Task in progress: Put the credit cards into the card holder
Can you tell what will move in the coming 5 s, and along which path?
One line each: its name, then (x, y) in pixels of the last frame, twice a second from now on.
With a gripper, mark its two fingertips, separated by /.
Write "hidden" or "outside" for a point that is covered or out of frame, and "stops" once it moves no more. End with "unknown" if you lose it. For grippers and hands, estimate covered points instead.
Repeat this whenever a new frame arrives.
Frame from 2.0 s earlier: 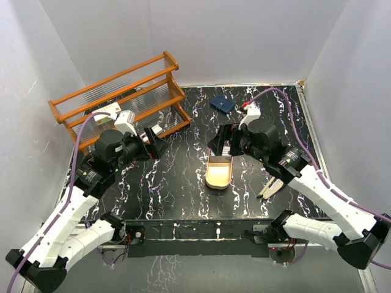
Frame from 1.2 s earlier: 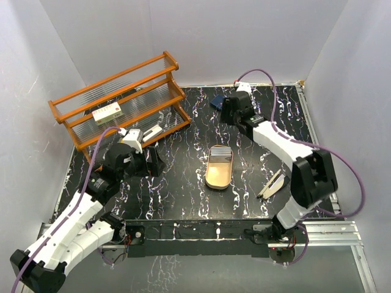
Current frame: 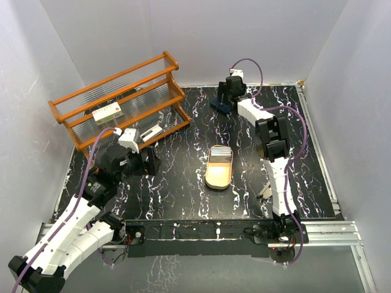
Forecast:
blue card holder: (222, 104) (222, 108) (217, 119) (206, 130) (193, 142) (181, 162) (173, 177) stops
robot's left gripper: (140, 158)/(161, 160) (138, 158)/(160, 160) (137, 158)/(159, 160) (131, 157)/(153, 157) (117, 158)/(141, 155) (118, 165)/(138, 157) (134, 172)/(148, 165) (151, 186)/(162, 178) (158, 187)/(166, 181) (159, 188)/(167, 182) (164, 180)/(175, 174)
robot's right gripper: (221, 99)/(235, 100) (223, 107)/(234, 107) (220, 119)/(230, 119) (208, 130)/(217, 128) (194, 139)/(202, 136) (185, 158)/(192, 155) (180, 177)/(186, 175) (175, 175)/(182, 172) (176, 178)/(183, 175) (178, 178)/(180, 177) (179, 172)/(180, 172)

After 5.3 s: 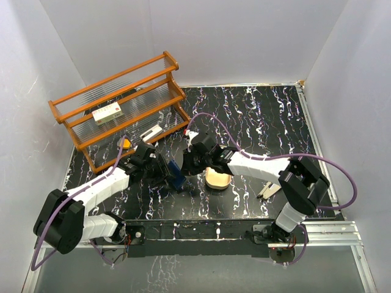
blue card holder: (175, 176) (175, 177) (178, 179) (178, 179) (177, 179) (177, 179) (177, 180) (179, 181) (182, 182) stops
robot's left gripper: (165, 182)/(174, 177) (168, 181)/(172, 179) (164, 183)/(164, 183) (165, 174)/(165, 173) (166, 174)/(167, 173) (165, 174)/(166, 173) (160, 177)/(161, 177) (155, 185)/(164, 180) (164, 184)/(172, 177) (168, 183)/(172, 180) (171, 181)/(172, 180)
robot's right gripper: (180, 174)/(181, 173) (180, 175)/(182, 175) (184, 177)/(185, 177) (183, 176)/(194, 172) (176, 178)/(186, 175) (178, 177)/(184, 175) (184, 176)/(186, 175) (191, 179)/(193, 179) (193, 180)/(195, 180) stops

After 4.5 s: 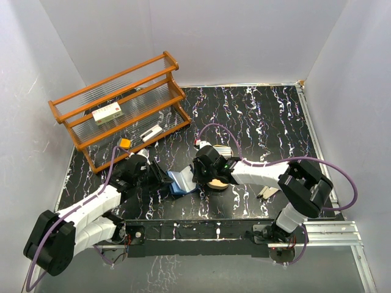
robot's right gripper: (193, 180)/(195, 180) (193, 181)/(195, 180) (185, 174)/(195, 172) (173, 184)/(184, 181) (172, 189)/(182, 186) (174, 189)/(182, 186) (176, 188)/(185, 186) (175, 188)/(186, 185) (173, 189)/(185, 186) stops

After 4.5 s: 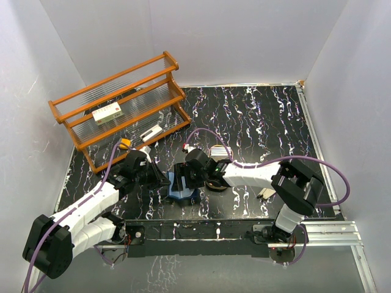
robot's left gripper: (169, 182)/(170, 182) (169, 183)/(170, 182) (169, 183)/(170, 183) (168, 184)/(172, 182) (169, 185)/(170, 184) (169, 185)/(170, 184) (171, 184)/(172, 183) (174, 185)/(175, 185) (174, 188)/(175, 188) stops
robot's right gripper: (172, 189)/(185, 187) (171, 189)/(186, 187) (172, 189)/(185, 187) (173, 190)/(186, 188) (175, 190)/(188, 188) (183, 187)/(197, 184) (186, 179)/(199, 174) (200, 167)/(213, 158) (217, 157)/(228, 144) (219, 159)/(226, 145) (220, 155)/(226, 144)

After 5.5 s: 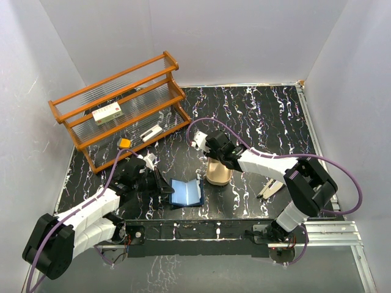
grey credit card: hidden hidden hidden hidden (192, 161) (190, 171) (189, 180) (189, 183) (190, 184) (187, 185) (187, 188)
robot's left gripper: (173, 191)/(174, 190) (172, 191)/(173, 191) (172, 192)/(173, 191) (172, 190)/(173, 190) (170, 190)/(172, 188) (168, 190)/(172, 188) (166, 191)/(169, 189) (163, 192)/(167, 190) (164, 192)/(165, 191) stops
robot's right gripper: (222, 152)/(225, 147) (222, 152)/(223, 150) (222, 157)/(223, 155) (220, 152)/(221, 151) (200, 159)/(201, 158) (190, 171)/(192, 171) (190, 177)/(192, 177) (193, 179)/(194, 179) (194, 180)/(195, 180) (188, 183)/(190, 183) (187, 186)/(189, 186)

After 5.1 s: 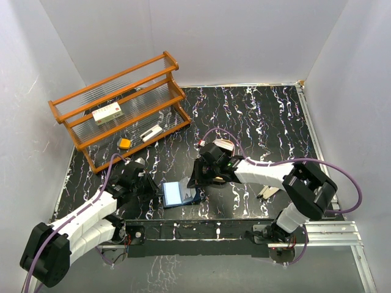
grey credit card: (188, 189) (186, 190) (185, 191) (185, 192) (184, 193) (181, 193) (179, 194) (177, 194) stops
robot's right gripper: (187, 186)/(189, 186) (187, 188)/(188, 188) (185, 188)/(186, 188) (187, 190)/(189, 190) (186, 191)/(189, 192) (184, 191)/(187, 192) (180, 192)/(184, 192) (176, 192)/(181, 193) stops

